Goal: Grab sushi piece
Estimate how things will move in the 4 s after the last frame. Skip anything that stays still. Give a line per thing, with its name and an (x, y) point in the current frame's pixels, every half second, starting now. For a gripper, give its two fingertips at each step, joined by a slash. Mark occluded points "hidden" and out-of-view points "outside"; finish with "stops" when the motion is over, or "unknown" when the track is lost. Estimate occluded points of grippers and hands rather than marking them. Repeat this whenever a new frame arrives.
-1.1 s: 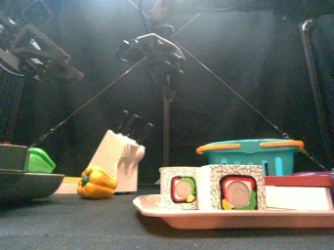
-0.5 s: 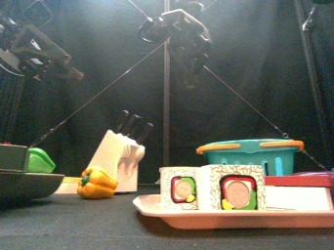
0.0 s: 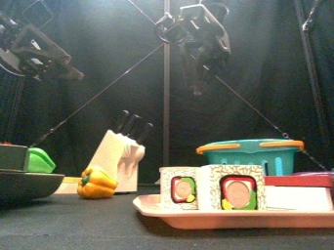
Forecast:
left gripper: (70, 58)/(82, 76) (63, 57)/(78, 78) (41, 69)/(64, 85) (47, 95)/(68, 108) (62, 93)/(82, 107) (62, 98)/(81, 111) stops
right gripper: (199, 93)/(196, 94) (207, 104)/(204, 104) (198, 122)/(194, 121) (191, 125)/(188, 123) (189, 134)/(186, 132) (188, 156)/(184, 153) (186, 168)/(183, 166) (185, 180)/(181, 176) (185, 185)/(181, 180)

